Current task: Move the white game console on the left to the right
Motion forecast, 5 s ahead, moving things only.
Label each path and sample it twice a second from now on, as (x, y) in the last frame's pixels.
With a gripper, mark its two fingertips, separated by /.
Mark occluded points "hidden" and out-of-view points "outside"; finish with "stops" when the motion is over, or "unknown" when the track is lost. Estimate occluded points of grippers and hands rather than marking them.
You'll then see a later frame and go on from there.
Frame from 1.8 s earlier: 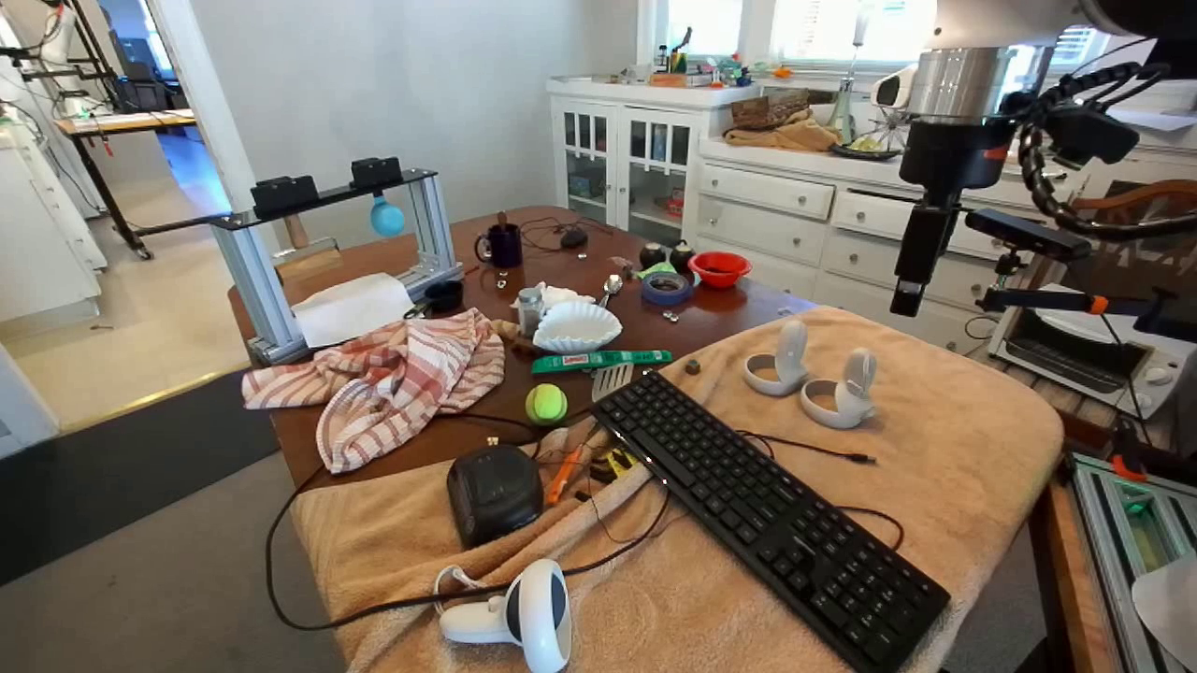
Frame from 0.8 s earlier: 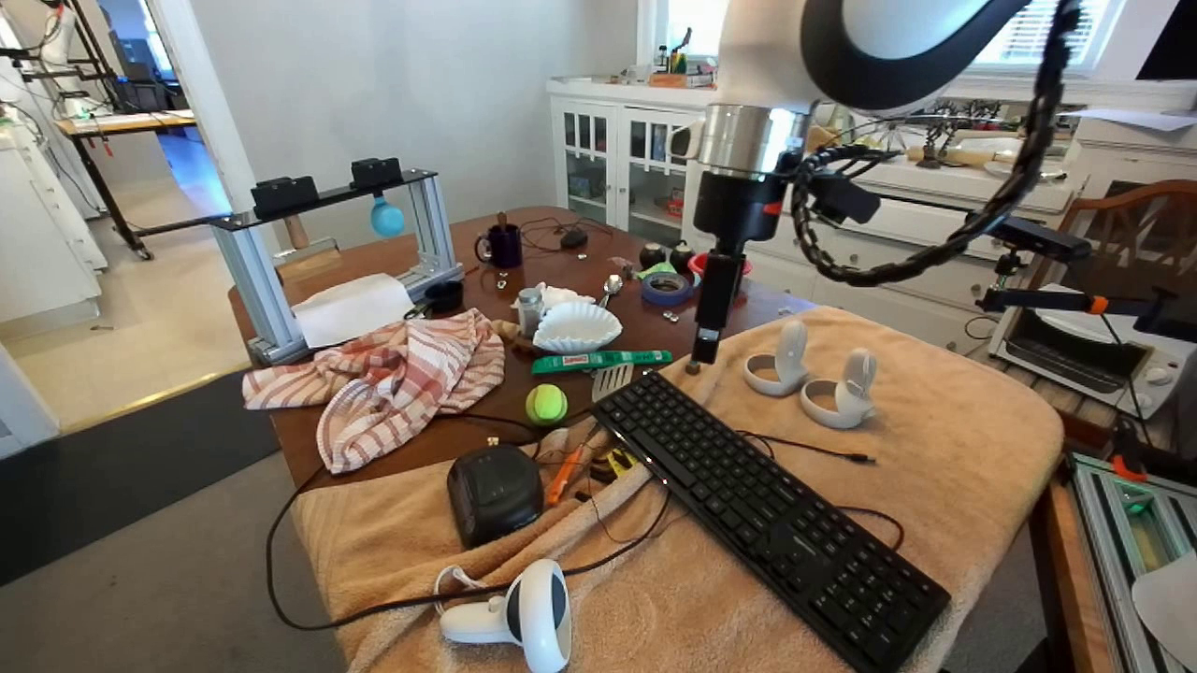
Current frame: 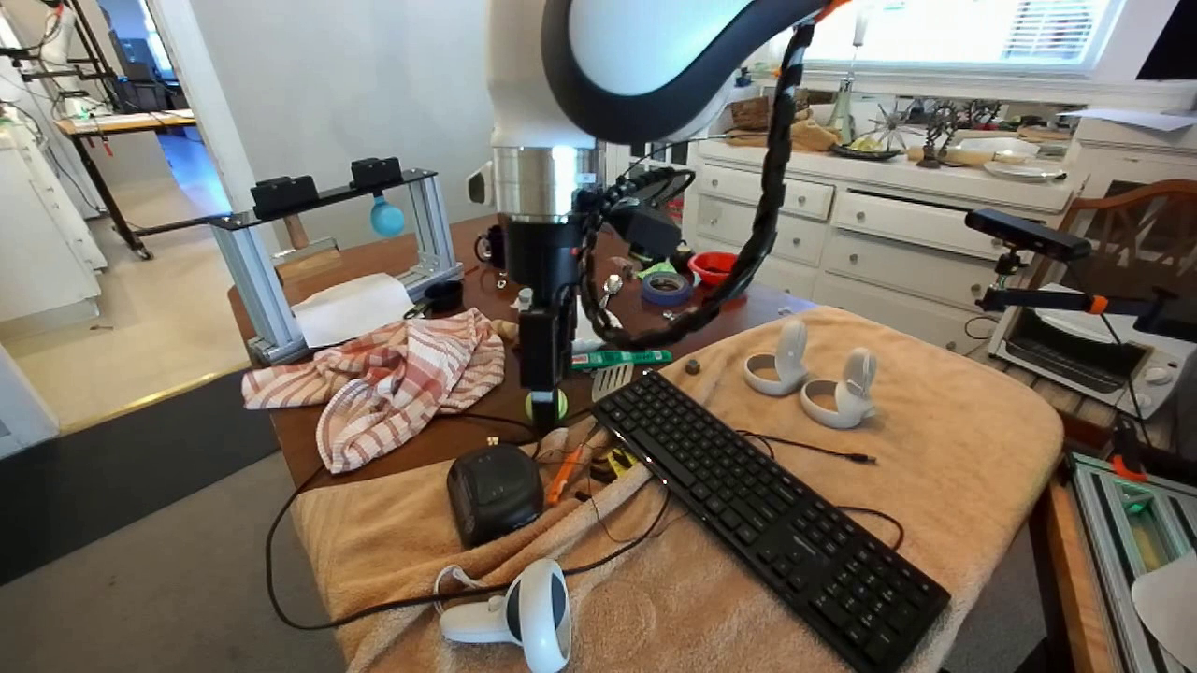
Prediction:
gripper: (564, 376)/(551, 419) (510, 452)/(496, 518) (511, 469)/(498, 544) (505, 462)/(499, 526) (489, 482)/(491, 537) (484, 547)/(487, 613) (500, 566)/(501, 638) (502, 568)/(501, 641) (499, 575)/(496, 652) (484, 577)/(474, 657) (483, 597)/(477, 656)

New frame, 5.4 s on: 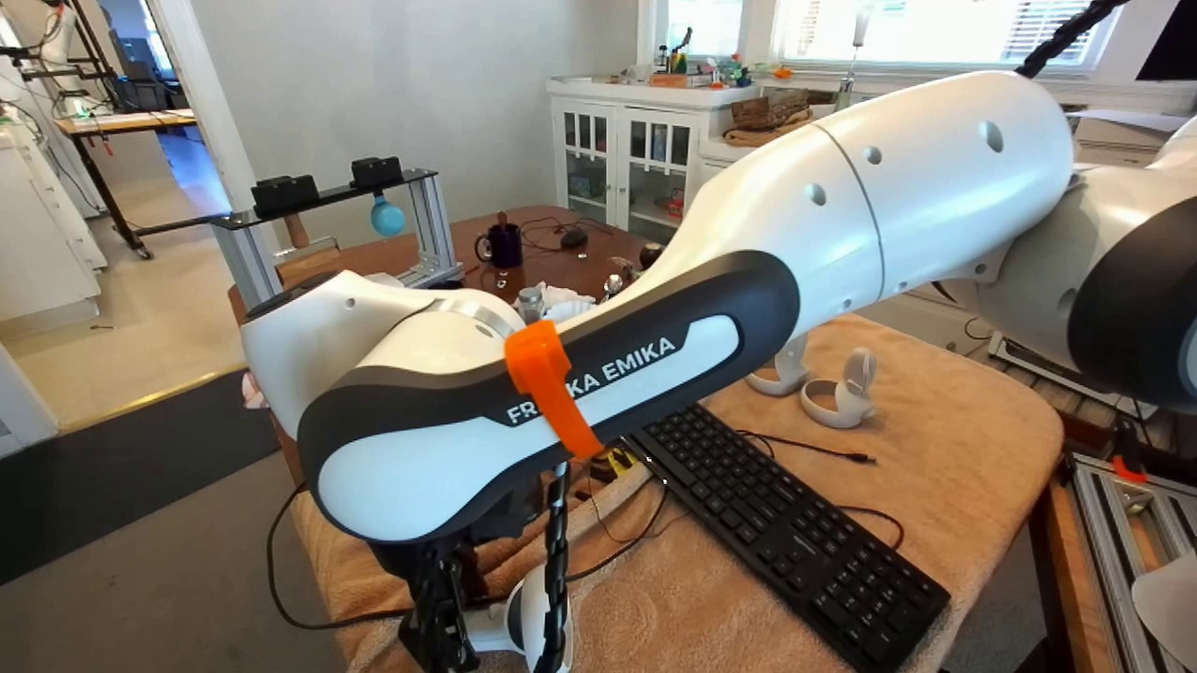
gripper: (479, 591)/(472, 658) (463, 609)/outside (471, 606)/outside (484, 602)/outside (488, 599)/(483, 663) (485, 617)/(483, 659) (422, 567)/(414, 610) (389, 562)/(377, 613) (431, 554)/(421, 644) (451, 583)/(454, 671) (462, 602)/outside

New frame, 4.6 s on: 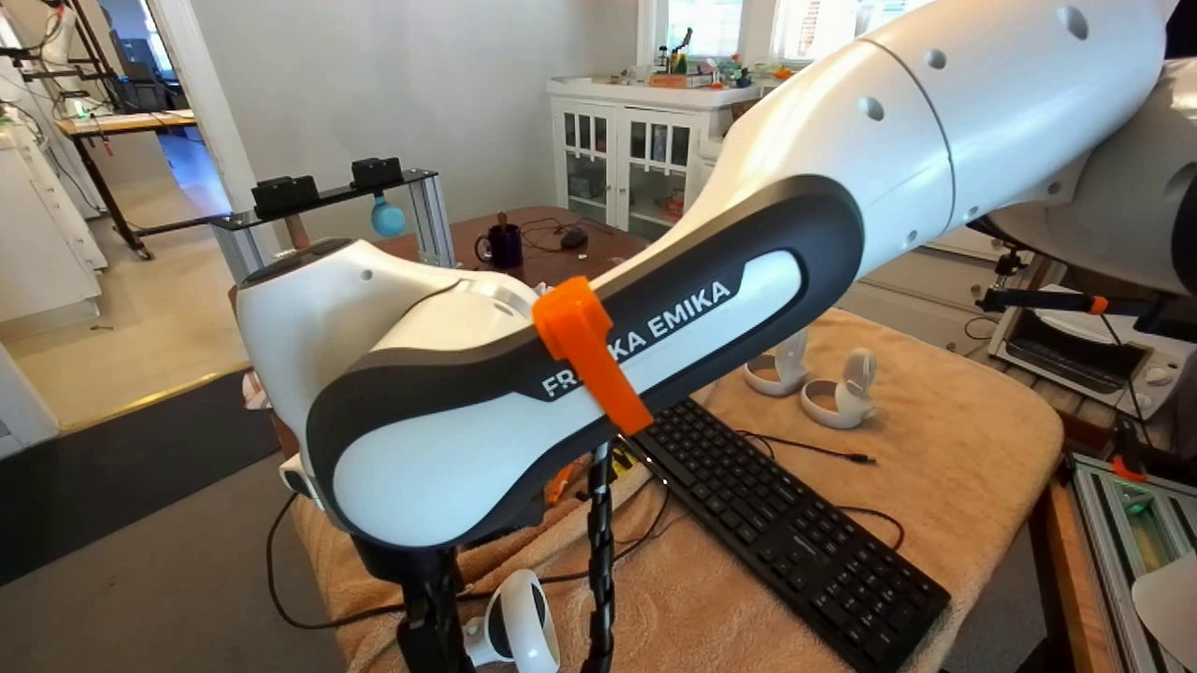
white VR controller: (503, 624) (503, 624) (504, 624) (506, 625) (506, 626) (503, 626) (451, 582) (437, 534) (452, 479) (608, 403) (723, 388)
gripper: (455, 589)/outside (464, 604)/outside (471, 617)/outside (474, 623)/outside (482, 631)/outside (478, 631)/(486, 671) (439, 578)/(434, 620) (395, 495)/(371, 536) (442, 443)/(407, 482) (604, 358)/(573, 389) (708, 345)/(675, 376)

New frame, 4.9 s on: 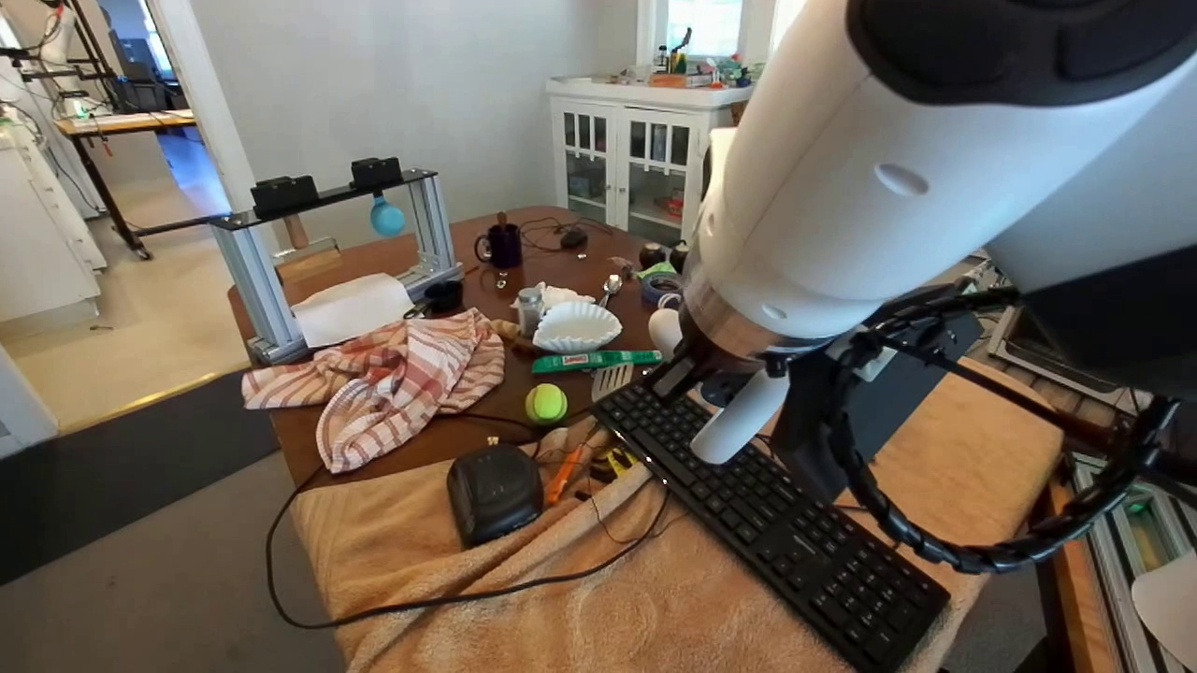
white VR controller: (724, 389) (722, 382) (780, 366) (897, 341) (967, 322) (982, 314) (960, 338) (950, 360) (955, 361) (936, 357) (930, 359)
gripper: (710, 347)/(677, 377) (706, 344)/(674, 374) (779, 325)/(745, 354) (946, 319)/(901, 343) (1033, 315)/(981, 332) (1028, 297)/(979, 311) (1003, 315)/(957, 320) (986, 331)/(942, 334) (1014, 343)/(968, 337) (983, 340)/(942, 331) (963, 328)/(925, 316)

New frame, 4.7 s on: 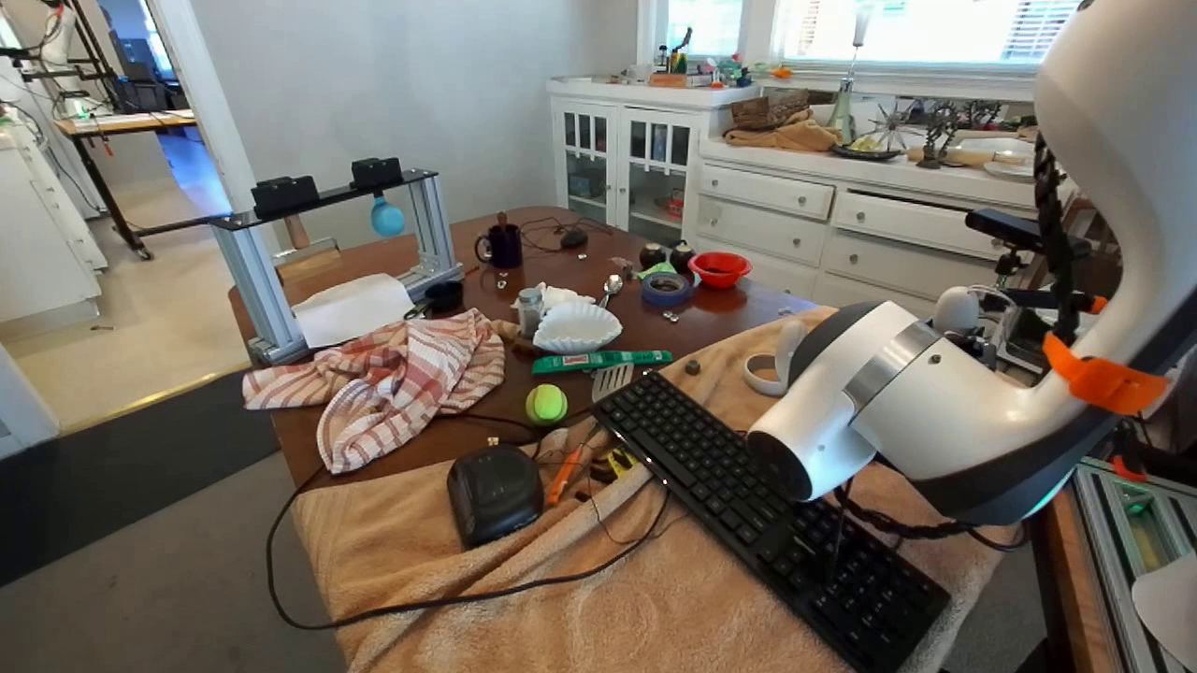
white VR controller: (930, 355) (930, 363) (939, 402) (930, 407) (924, 419) (945, 422) (947, 418) (934, 415) (925, 413) stops
gripper: (971, 331)/(932, 321) (968, 344)/(930, 329) (982, 382)/(946, 363) (968, 392)/(933, 373) (961, 407)/(928, 388) (979, 413)/(945, 394) (995, 410)/(963, 391) (980, 406)/(949, 387) (963, 404)/(933, 386) (960, 403)/(929, 386) (962, 403)/(917, 379)

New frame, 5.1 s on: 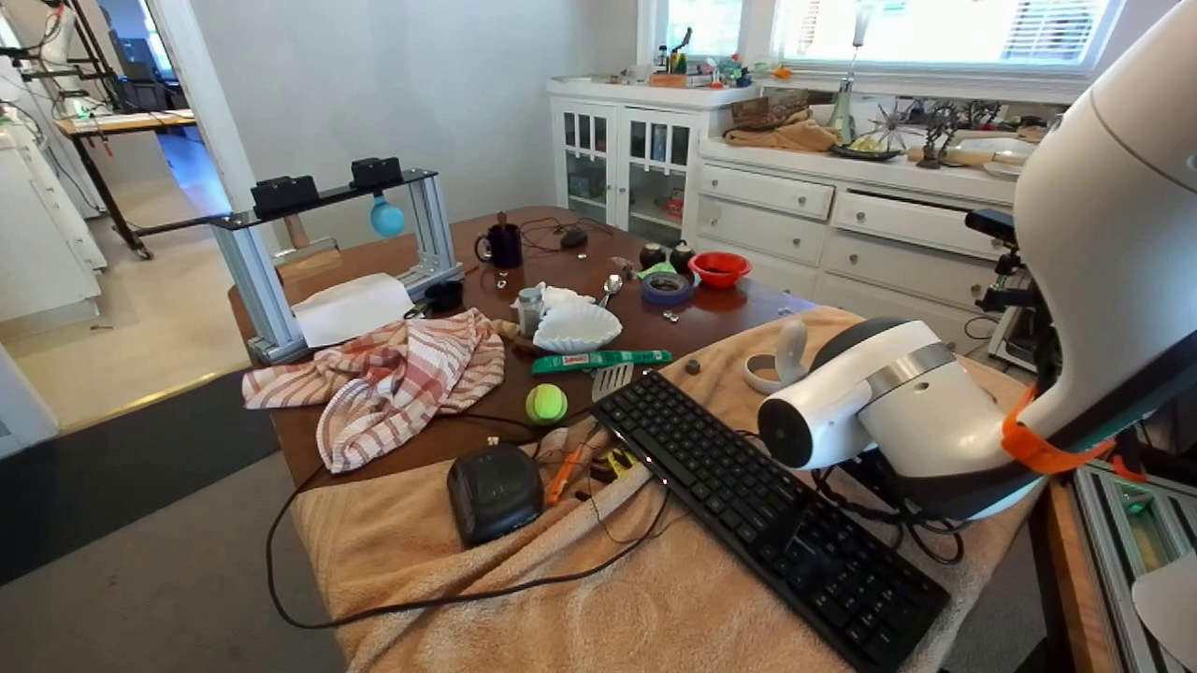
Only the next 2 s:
gripper: (962, 399)/(908, 370) (947, 365)/(885, 331) (889, 347)/(830, 313) (836, 325)/(778, 293) (805, 300)/(747, 272)

